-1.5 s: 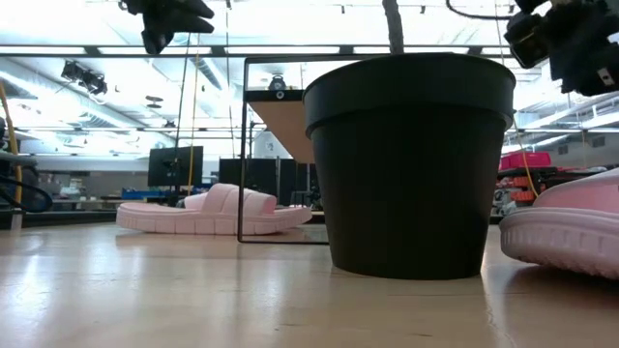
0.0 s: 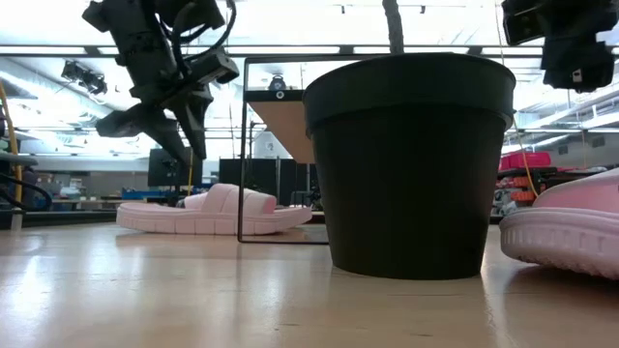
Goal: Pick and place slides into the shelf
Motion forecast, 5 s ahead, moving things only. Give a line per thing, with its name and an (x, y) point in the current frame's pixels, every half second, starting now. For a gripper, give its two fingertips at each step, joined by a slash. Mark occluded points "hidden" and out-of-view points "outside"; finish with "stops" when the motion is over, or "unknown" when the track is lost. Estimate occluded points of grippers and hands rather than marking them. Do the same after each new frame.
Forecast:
pink slide sandal: (215, 211) (215, 211) (215, 211) (215, 211) (215, 211) (197, 200) (170, 183) (173, 120) (214, 62) (256, 71) (291, 66)
wooden shelf with black metal frame: (325, 147) (325, 147) (325, 147) (325, 147) (325, 147) (329, 147) (335, 147) stops
robot's left gripper: (189, 166)/(203, 158) (186, 172)/(200, 165) (180, 178)/(209, 167) (202, 192)/(234, 179) (226, 200)/(256, 184) (236, 204)/(247, 198) (204, 198)/(206, 197) (205, 101)/(207, 100) (234, 42)/(235, 41) (268, 45)/(268, 43) (297, 48)/(297, 47)
robot's right gripper: (546, 68)/(548, 83) (553, 65)/(553, 80) (542, 69)/(546, 83) (541, 69)/(546, 82) (541, 69)/(545, 82) (539, 70)/(543, 83) (538, 70)/(543, 83) (536, 71)/(541, 84) (529, 65)/(533, 79) (510, 41)/(514, 57) outside/(471, 9)

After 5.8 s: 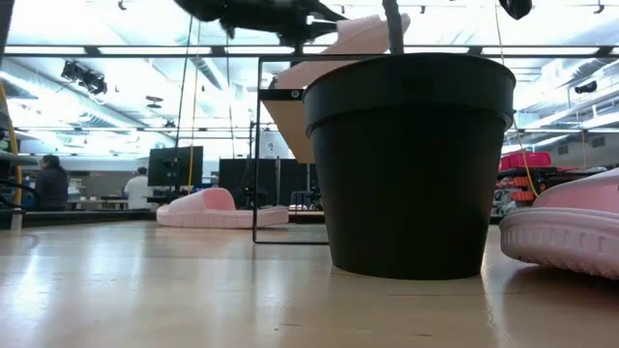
robot's left gripper: (351, 24)/(351, 22) (373, 54)/(374, 53) (377, 60)/(377, 59) (385, 75)/(385, 73) (391, 77)/(392, 75) (393, 92)/(394, 91) (390, 98)/(390, 96) (388, 102)/(389, 100) (386, 105)/(388, 101) (383, 112)/(389, 99) (383, 112)/(390, 98)

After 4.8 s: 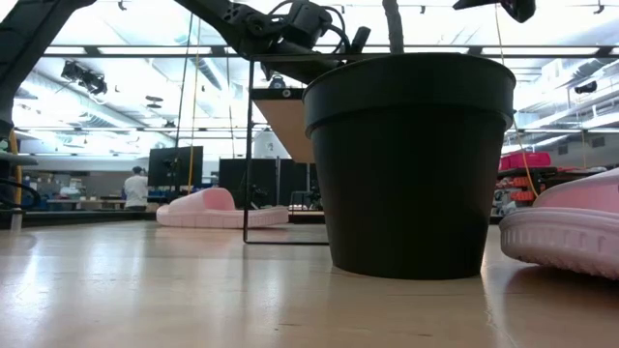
robot's left gripper: (382, 113)/(390, 97) (384, 111)/(389, 101) (386, 112)/(386, 111) (384, 111)/(384, 110) (382, 109)/(382, 108) (372, 106)/(373, 105) (369, 106)/(369, 105) (364, 112)/(374, 97) (354, 115)/(366, 99) (313, 99)/(326, 85) (260, 76)/(271, 67)

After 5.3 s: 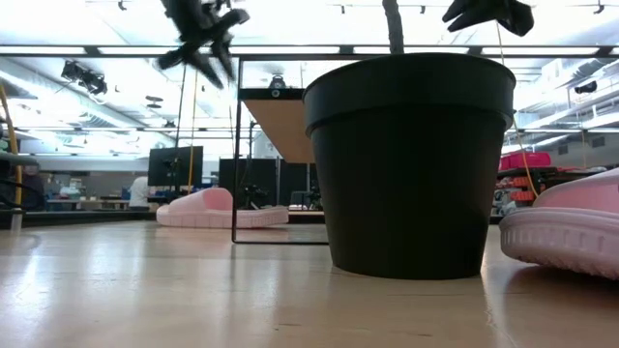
robot's left gripper: (223, 88)/(233, 82) (199, 146)/(208, 141) (171, 176)/(182, 171) (176, 183)/(187, 179) (173, 204)/(186, 200) (182, 198)/(196, 192) (195, 191)/(208, 184) stops
robot's right gripper: (442, 22)/(447, 31) (435, 26)/(441, 35) (434, 26)/(440, 36) (431, 31)/(439, 40) (431, 31)/(439, 40) (494, 38)/(504, 50) outside/(573, 10) outside outside outside outside

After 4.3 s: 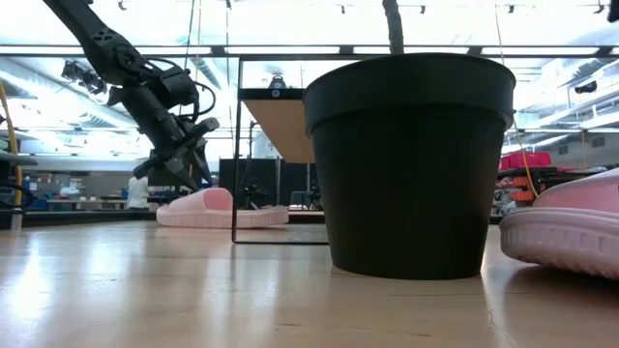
pink slide sandal: (586, 225) (586, 225) (586, 225) (586, 225) (586, 225) (600, 207) (600, 140) (561, 58) (500, 19) (429, 18) (369, 38)
robot's left gripper: (198, 190)/(211, 182) (198, 190)/(211, 182) (199, 190)/(211, 182) (200, 190)/(212, 181) (200, 190)/(212, 181) (200, 190)/(213, 181) (200, 189)/(213, 180) (204, 187)/(216, 178) (215, 177)/(226, 168) (231, 117)/(238, 106) (228, 91)/(234, 79)
robot's right gripper: outside outside outside outside outside outside outside (550, 33)/(552, 34) outside outside (348, 18)/(349, 18)

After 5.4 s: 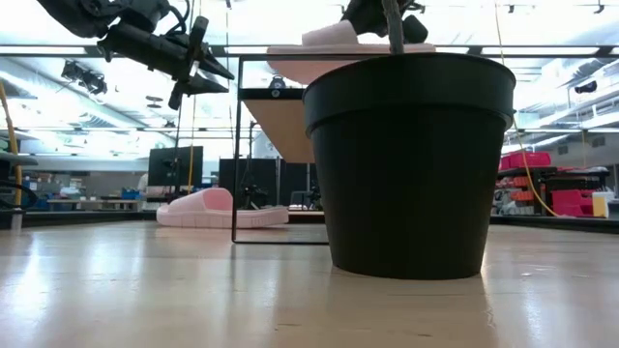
pink slide sandal: (350, 58) (336, 67) (313, 71) (305, 75) (307, 85) (307, 86) (303, 88) (292, 99) (302, 100) (306, 103) (307, 103)
robot's right gripper: (332, 37)/(333, 38) (325, 50)/(326, 50) (299, 50)/(300, 51) (294, 61)/(295, 62) (299, 73)/(299, 74) (298, 73)/(299, 74) (292, 75)/(292, 76) (289, 84)/(290, 85) (294, 88)/(295, 89) (298, 92)/(298, 93) (298, 93)/(303, 98)

